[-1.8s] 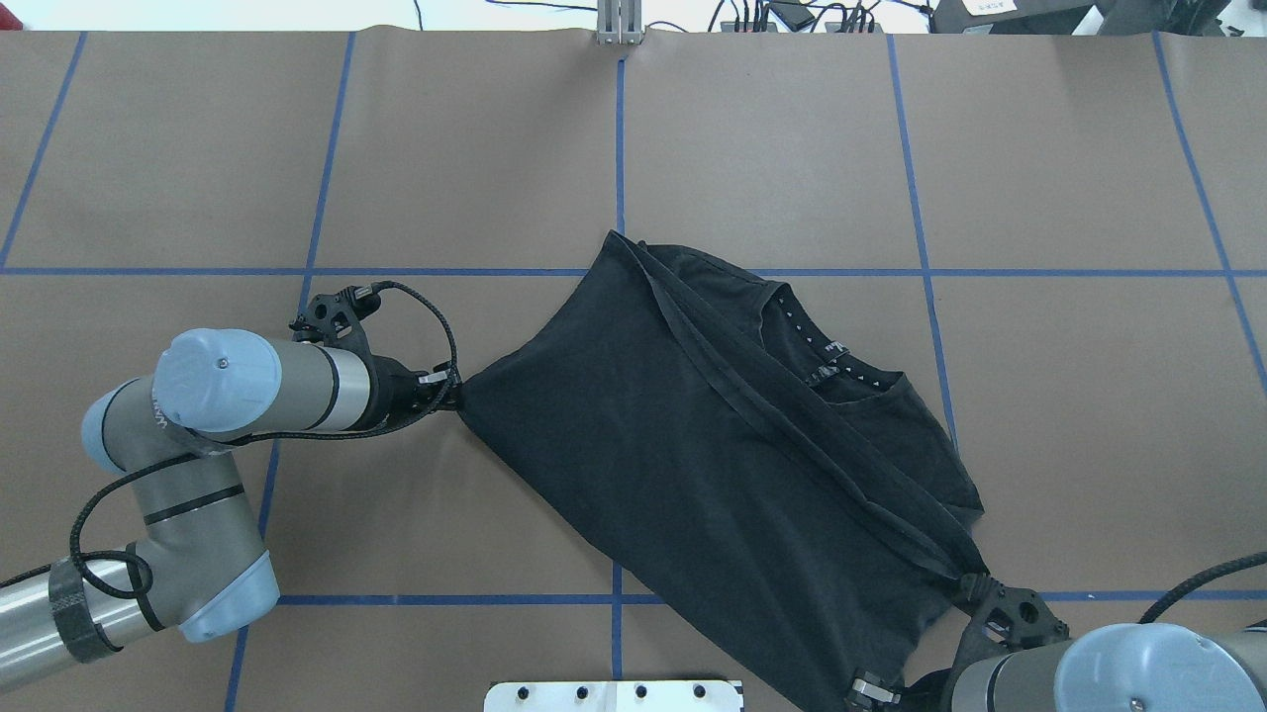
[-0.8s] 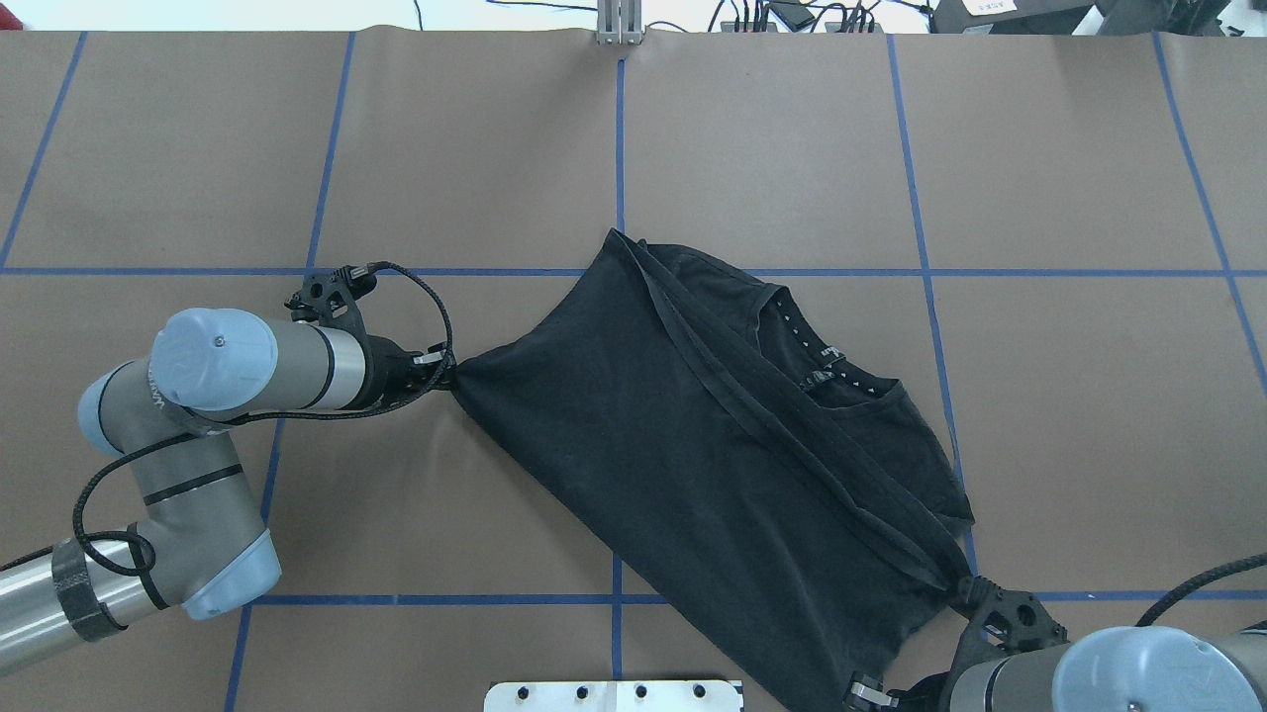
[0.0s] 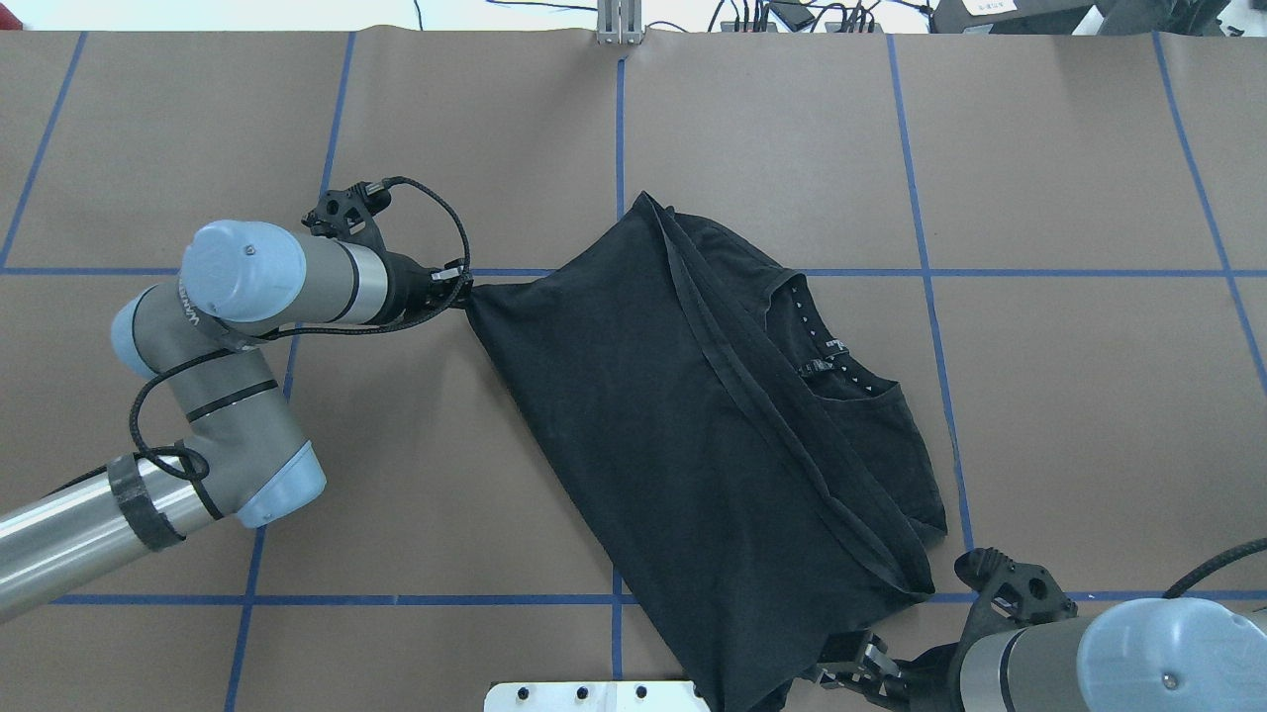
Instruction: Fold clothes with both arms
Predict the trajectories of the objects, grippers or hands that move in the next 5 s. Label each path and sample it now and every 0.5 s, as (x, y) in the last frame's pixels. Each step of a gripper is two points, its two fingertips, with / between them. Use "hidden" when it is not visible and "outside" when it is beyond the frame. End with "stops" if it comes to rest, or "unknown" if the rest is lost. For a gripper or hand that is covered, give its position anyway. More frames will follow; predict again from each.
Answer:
black t-shirt: (713, 433) (687, 406) (654, 355) (646, 341) stops
robot's left gripper: (467, 297)/(468, 297) (472, 196)/(474, 196) (503, 134)/(505, 133) (503, 109)/(512, 107) (430, 123)/(487, 111) (350, 184)/(407, 173) (290, 221)/(346, 208) stops
robot's right gripper: (830, 681)/outside (837, 582)/(914, 647) (829, 489)/(899, 556) (800, 443)/(864, 509) (751, 449)/(825, 492) (693, 508)/(752, 502) (673, 504)/(704, 485) (686, 508)/(714, 485) (691, 518)/(713, 499) (693, 525)/(713, 507) (705, 513)/(705, 513)

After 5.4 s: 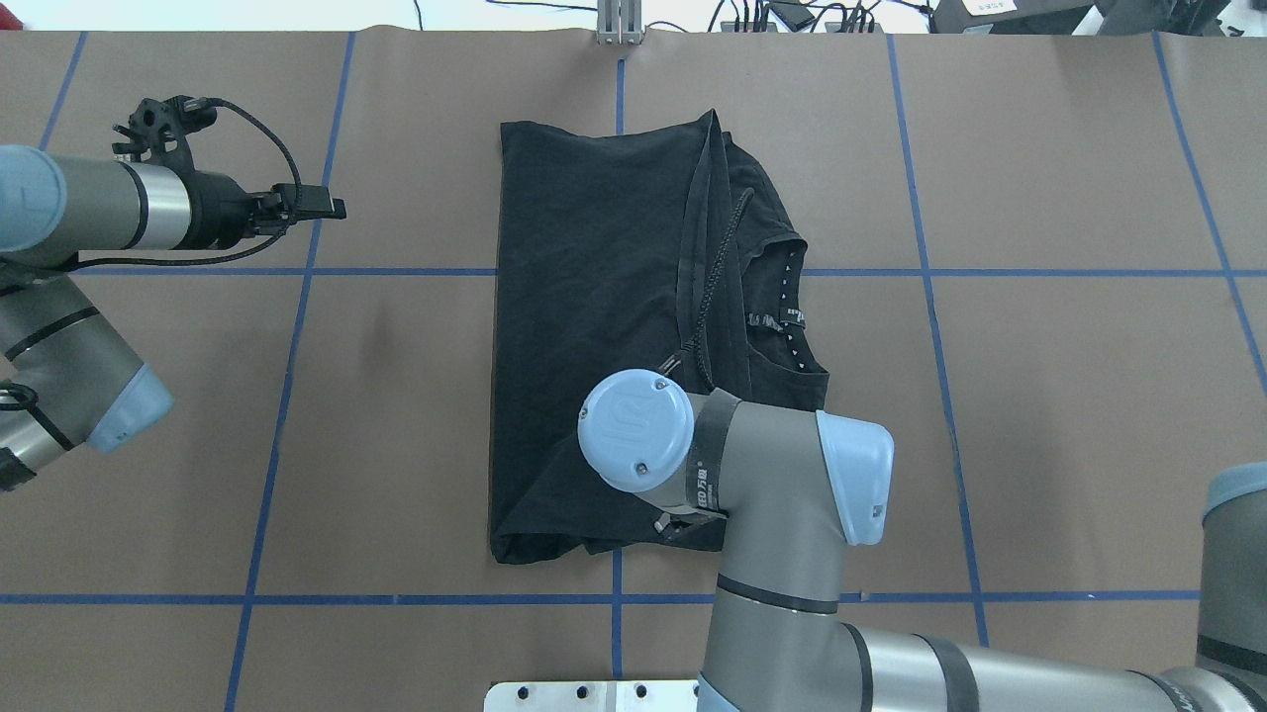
black t-shirt: (645, 340) (663, 369) stops
robot's left gripper: (288, 226)/(344, 210) (288, 225)/(343, 209) (289, 224)/(345, 207) (290, 224)/(345, 207) (291, 223)/(347, 206) (292, 222)/(347, 205) (293, 221)/(348, 204) (294, 221)/(349, 204) (293, 220)/(348, 203) (294, 220)/(349, 202) (356, 294)/(403, 253)
robot's right gripper: (724, 508)/(724, 508) (795, 567)/(795, 567) (789, 559)/(810, 551) (727, 528)/(806, 549) (744, 484)/(797, 538) (761, 494)/(808, 547) (763, 516)/(808, 565) (772, 526)/(809, 566) (786, 545)/(789, 548) (782, 548)/(783, 548) (794, 553)/(795, 553)

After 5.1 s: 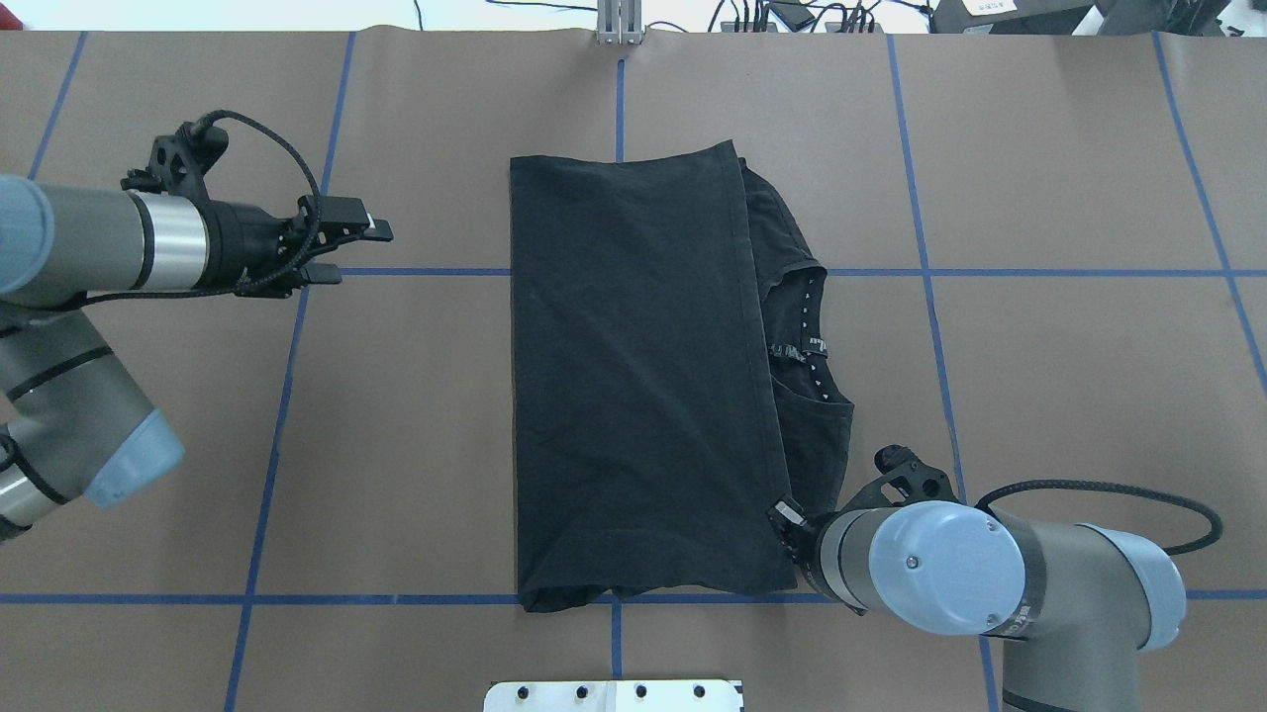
black t-shirt: (669, 378) (669, 378) (669, 378) (669, 378) (669, 378) (672, 382) (678, 393) (685, 408) (685, 366) (685, 335) (682, 317)
robot's left gripper: (370, 321)/(417, 278) (446, 471)/(494, 427) (491, 564)/(530, 532) (506, 607)/(540, 579) (516, 607)/(544, 586) (531, 593)/(532, 592) (526, 591)/(526, 590) (517, 590)/(518, 590) (521, 444)/(522, 443) (511, 318)/(512, 318) (513, 238)/(514, 237)
robot's right gripper: (794, 553)/(795, 554) (793, 555)/(793, 556) (793, 556)/(793, 556) (793, 556)/(793, 557) (793, 556)/(794, 557) (795, 556)/(795, 557) (810, 563)/(810, 564) (829, 584)/(830, 585) (833, 478)/(834, 479) (812, 332)/(813, 332) (798, 245)/(798, 245)

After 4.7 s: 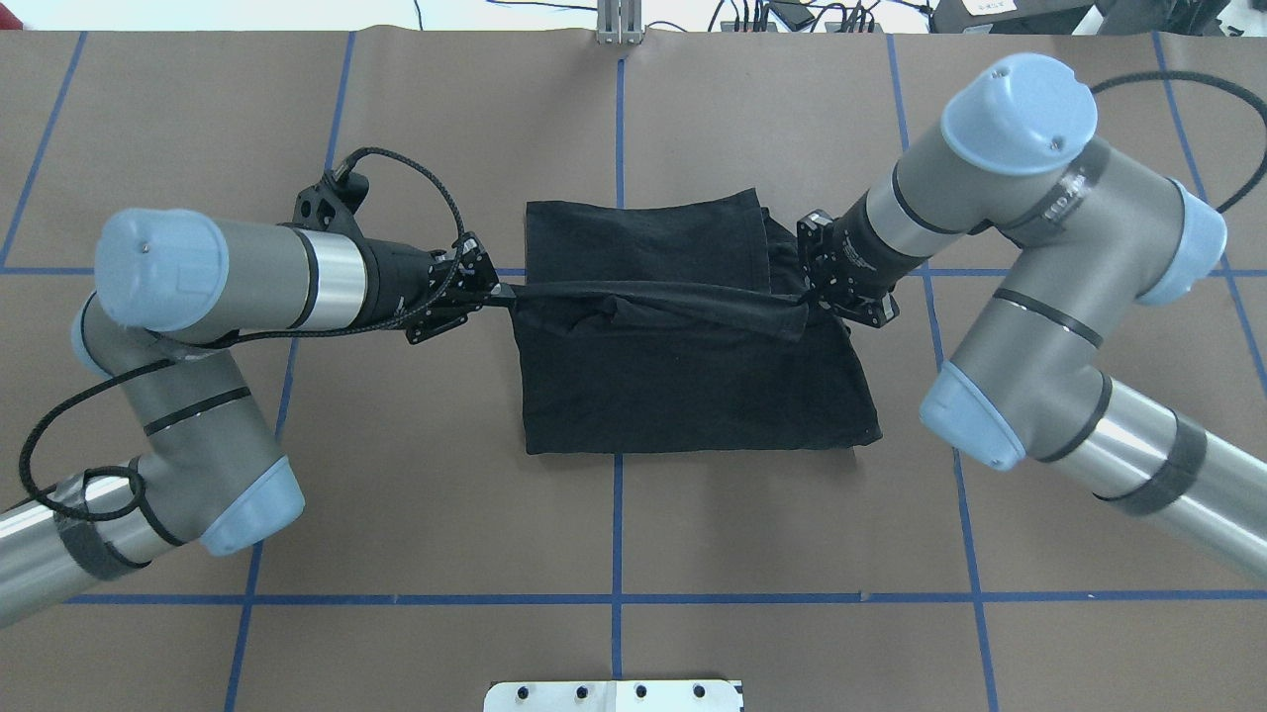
black t-shirt: (685, 328) (680, 311) (675, 295) stops
robot's left gripper: (511, 285)/(512, 284) (510, 221)/(511, 220) (502, 192)/(503, 191) (492, 148)/(512, 132) (468, 129)/(520, 89) (405, 137)/(464, 119) (155, 135)/(217, 154) outside outside outside outside
robot's right gripper: (805, 294)/(805, 295) (792, 226)/(793, 227) (782, 204)/(784, 206) (745, 138)/(773, 167) (742, 88)/(788, 137) (868, 82)/(931, 116) (1109, 122)/(1192, 126) outside outside stops

